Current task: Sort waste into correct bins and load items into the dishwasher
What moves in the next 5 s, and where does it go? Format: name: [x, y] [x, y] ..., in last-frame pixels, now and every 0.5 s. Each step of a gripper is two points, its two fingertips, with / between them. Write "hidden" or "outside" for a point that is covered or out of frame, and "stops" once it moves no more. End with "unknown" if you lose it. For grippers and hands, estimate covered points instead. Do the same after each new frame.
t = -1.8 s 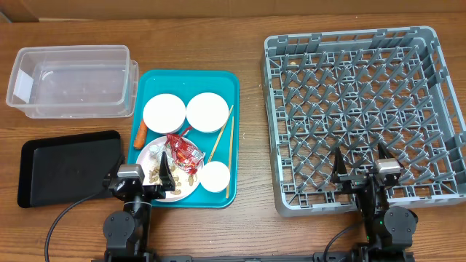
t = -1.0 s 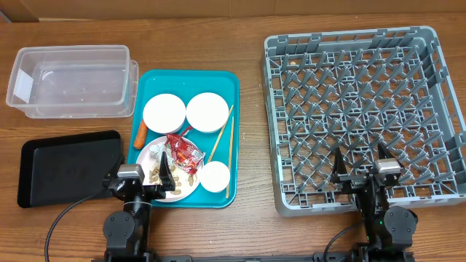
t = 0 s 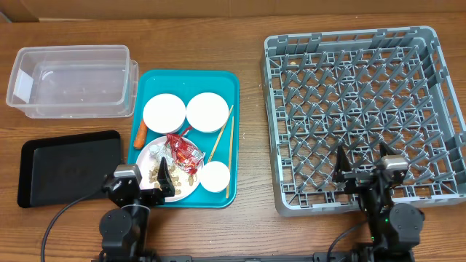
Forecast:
crumpled white napkin: [159, 152] [159, 152] hidden hidden hidden hidden hidden [102, 103] [102, 103] [102, 103] hidden
red snack wrapper: [184, 151] [184, 151] [184, 151] [184, 151] [184, 151] [184, 151] [184, 151] [184, 151] [180, 154] [174, 154] [159, 131]
robot's left gripper: [125, 162]/[163, 158] [116, 167]/[158, 161] [136, 162]/[172, 153] [156, 162]/[169, 159] [152, 149]/[152, 149] [96, 93]/[117, 83] [144, 136]/[170, 125] [160, 146]/[181, 139] [164, 142]/[177, 138] [170, 142]/[170, 142] [143, 90]/[143, 90]
robot's right gripper: [340, 146]/[380, 143] [345, 132]/[386, 134] [335, 137]/[373, 139] stops

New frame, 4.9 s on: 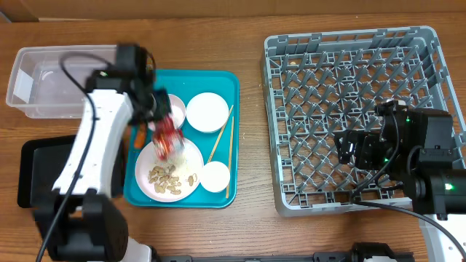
red snack wrapper: [167, 138] [124, 104] [108, 90] [109, 90] [109, 90] [109, 90] [109, 90] [109, 90] hidden hidden hidden
white cup: [215, 177] [215, 177] [215, 177] [215, 177] [214, 170] [241, 136] [272, 104] [286, 113] [336, 121] [386, 129] [430, 150]
robot's left gripper: [161, 115]/[161, 115] [57, 68]/[85, 51] [154, 127]/[188, 114] [190, 173]/[211, 172] [203, 173]/[203, 173] [231, 101]/[231, 101] [252, 105]/[252, 105] [268, 113]/[268, 113] [271, 112]/[272, 112] [189, 112]/[209, 104] [153, 123]/[177, 112]
robot's right gripper: [335, 138]/[373, 141] [335, 139]/[373, 142] [335, 139]/[373, 142] [335, 140]/[373, 142] [335, 141]/[373, 144] [312, 118]/[341, 112] [295, 125]/[296, 103] [298, 127]/[294, 103] [292, 124]/[290, 108] [339, 105]/[354, 110] [433, 144]/[453, 162]

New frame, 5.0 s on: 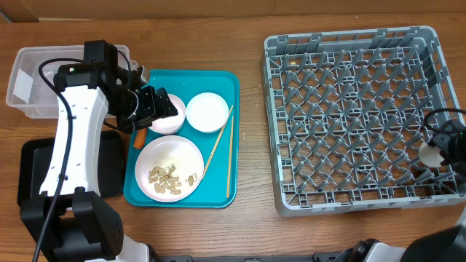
white bowl: [208, 112] [208, 112] [208, 112] [208, 112] [208, 117] [221, 96] [373, 67] hidden hidden hidden [371, 81]
wooden chopstick: [218, 142] [218, 142] [218, 142] [218, 142] [221, 144] [227, 145] stops
robot's left gripper: [153, 123]/[177, 112] [145, 129]/[170, 119] [142, 126]/[172, 121] [114, 132]/[144, 121] [114, 132]/[144, 121] [114, 132]/[144, 121] [114, 132]/[144, 121] [116, 131]/[146, 120] [116, 132]/[146, 120] [129, 122]/[159, 114] [81, 148]/[109, 128]
robot's right gripper: [432, 145]/[453, 163] [409, 114]/[439, 141] [275, 88]/[302, 87] [227, 109]/[243, 107] [231, 115]/[231, 115] [244, 94]/[244, 94] [407, 54]/[407, 54] [430, 80]/[430, 80] [360, 85]/[390, 84] [303, 74]/[338, 79] [187, 108]/[213, 99]

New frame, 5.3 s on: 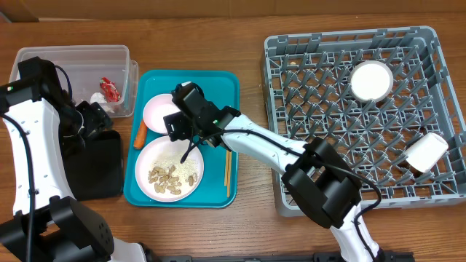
pink bowl: [165, 114] [209, 87] [254, 64] [303, 68] [330, 76] [312, 92] [300, 102] stops
pink plate: [169, 169] [169, 170] [169, 171] [169, 171] [169, 171] [169, 171] [169, 171] [169, 171] [169, 170] [170, 166] [170, 152]
peanuts and rice: [170, 175] [170, 177] [170, 178] [170, 178] [170, 178] [170, 178] [170, 178] [170, 178] [170, 178] [171, 175] [170, 162]
robot's left gripper: [84, 150]/[110, 128] [85, 150]/[111, 128] [85, 149]/[111, 127] [85, 146]/[110, 124] [85, 146]/[111, 124] [85, 147]/[111, 124] [131, 137]/[161, 125] [197, 163]/[220, 162] [197, 172]/[218, 171] [200, 161]/[202, 161] [203, 149]/[204, 149]
robot's right gripper: [169, 124]/[195, 115] [192, 113]/[192, 113] [317, 48]/[317, 48] [398, 89]/[398, 89] [325, 99]/[327, 100] [323, 106]/[340, 108] [355, 97]/[396, 110] [355, 99]/[395, 112] stops

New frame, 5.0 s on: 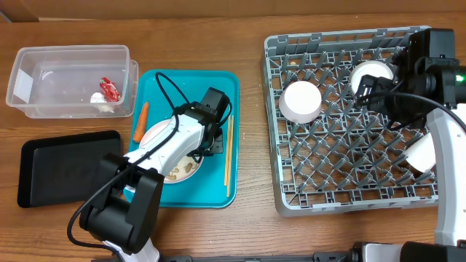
pink plate: [170, 151] [168, 153] [155, 155] [127, 155] [100, 154] [93, 147] [87, 147] [86, 146] [86, 145] [110, 124] [191, 71]
peanuts and rice: [170, 162] [168, 164] [155, 165] [126, 166] [98, 167] [87, 174] [84, 176] [85, 176] [86, 175] stops
robot's left gripper: [203, 150]/[205, 150] [206, 157]/[206, 157] [199, 145]/[199, 145] [187, 150]/[188, 150] [133, 137]/[133, 137] [105, 128]/[105, 128] [89, 127]/[89, 127] [88, 125]/[89, 125] [88, 126]/[88, 126] [92, 125]/[92, 125] [202, 60]/[202, 60]
robot's right gripper: [354, 101]/[394, 114] [354, 101]/[394, 114] [354, 102]/[394, 114] [354, 102]/[394, 114] [354, 102]/[394, 114] [354, 102]/[394, 114] [354, 102]/[394, 114] [354, 102]/[394, 115] [354, 102]/[394, 115] [357, 106]/[397, 119] [401, 125]/[442, 151]

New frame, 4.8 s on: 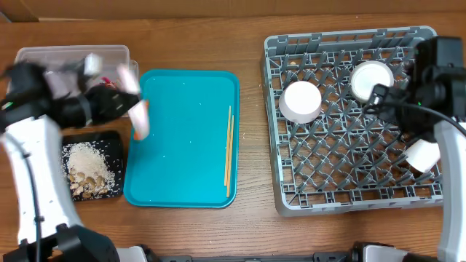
pink plate: [133, 101] [277, 25] [325, 33] [338, 59] [349, 79] [349, 79] [345, 79] [334, 81] [325, 82] hidden [325, 82]
robot's left gripper: [142, 95]/[142, 95] [291, 30]/[291, 30] [335, 39]/[335, 39] [353, 65]/[353, 65] [306, 50]/[322, 47] [201, 70]/[231, 59] [131, 118]/[165, 100] [129, 118]/[164, 101] [129, 120]/[164, 103] [113, 136]/[152, 122] [113, 131]/[152, 118]
robot's right gripper: [370, 112]/[413, 129] [420, 128]/[457, 160] [418, 126]/[455, 158] [417, 125]/[453, 158] [417, 125]/[453, 158] [417, 95]/[436, 110] [354, 75]/[367, 83] [324, 83]/[343, 91] [328, 82]/[354, 89] [295, 98]/[324, 96] [246, 124]/[270, 121]

